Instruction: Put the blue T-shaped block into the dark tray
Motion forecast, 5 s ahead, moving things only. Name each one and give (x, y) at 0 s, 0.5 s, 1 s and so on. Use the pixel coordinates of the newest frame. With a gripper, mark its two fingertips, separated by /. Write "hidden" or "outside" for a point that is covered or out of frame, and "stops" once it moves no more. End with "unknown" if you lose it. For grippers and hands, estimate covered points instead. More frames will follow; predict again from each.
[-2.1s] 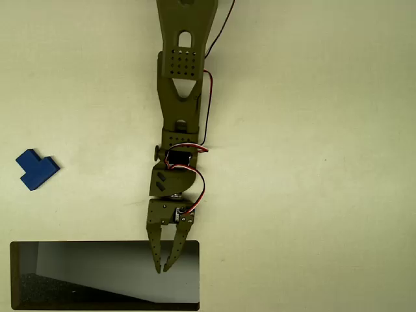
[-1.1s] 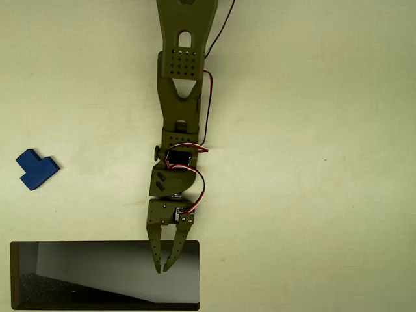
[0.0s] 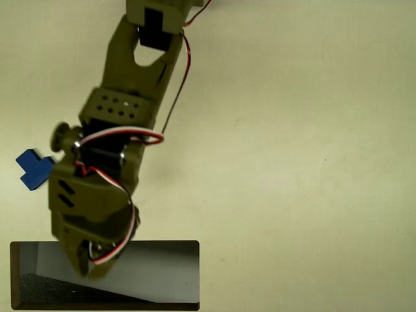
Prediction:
blue T-shaped block: (38, 170) (38, 170) (38, 170) (57, 180) (89, 199) (125, 209) (132, 211) (132, 211) (132, 214) (168, 246) (171, 294)
olive green robot gripper: (88, 278)/(96, 278) (57, 224)/(64, 224) (27, 169)/(32, 170) (33, 164)/(38, 165) (64, 190)/(69, 191) (100, 206)/(106, 206) (115, 194)/(120, 194) (124, 177)/(129, 177) (121, 201)/(126, 201) (107, 282)/(111, 281) (139, 284)/(145, 283)

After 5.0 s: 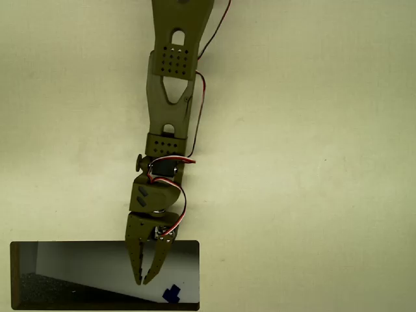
blue T-shaped block: (172, 294) (163, 292) stops
olive green robot gripper: (139, 285)/(144, 284) (142, 273)/(148, 272) (144, 270)/(150, 269) (159, 272)/(164, 272) stops

